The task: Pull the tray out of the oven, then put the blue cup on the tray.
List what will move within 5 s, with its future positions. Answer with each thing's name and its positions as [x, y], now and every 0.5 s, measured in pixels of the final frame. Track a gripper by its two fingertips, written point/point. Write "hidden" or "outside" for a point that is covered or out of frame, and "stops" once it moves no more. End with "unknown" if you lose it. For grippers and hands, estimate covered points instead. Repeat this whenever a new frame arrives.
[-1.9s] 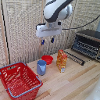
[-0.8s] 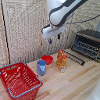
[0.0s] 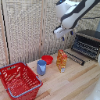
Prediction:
gripper: [72, 35]/[65, 40] [78, 36]/[71, 42] [81, 37]/[74, 43] [82, 40]/[77, 46] [85, 42]/[79, 48] [88, 44]/[82, 49] [90, 45]/[84, 51] [89, 46]/[85, 51] [89, 46]/[87, 47] [85, 47]/[84, 48] [84, 47]/[83, 48]

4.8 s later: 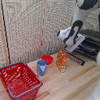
metal oven tray with wire rack: [88, 44] [88, 45] [88, 45] [88, 45] [87, 45] [85, 46] [83, 47] stops
gripper: [84, 47]/[83, 48] [83, 48]/[83, 49] [83, 48]/[82, 49] [83, 48]/[82, 49] [83, 49]/[83, 49] [79, 50]/[79, 50] [78, 51]/[76, 53] [78, 47]/[73, 53] [76, 39]/[70, 45] [71, 38]/[64, 44] [64, 39]/[56, 43]

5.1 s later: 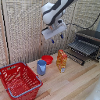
blue cup: [42, 67] [42, 67] [42, 67] [42, 67] [42, 67] [42, 67] [42, 68] [42, 62] [42, 56] [42, 46] [45, 35]
gripper: [62, 39]/[54, 43] [54, 39]/[46, 41] [54, 41]/[45, 44] [52, 52]/[44, 54] [50, 62]/[42, 64] [50, 66]/[44, 68] [48, 66]/[46, 67] [46, 66]/[46, 66] [47, 57]/[47, 57] [48, 46]/[47, 46] [50, 34]/[50, 35]

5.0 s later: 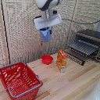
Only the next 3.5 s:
blue cup: [45, 35] [53, 31] [62, 31] [70, 32] [78, 33] [81, 37] [83, 41] [83, 44]
gripper: [50, 34]/[50, 35] [58, 31]/[58, 31] [66, 32]/[66, 32] [75, 32]/[75, 32] [84, 33]/[83, 33] [88, 36]/[88, 36] [88, 42]/[88, 42] [90, 43]/[87, 43]

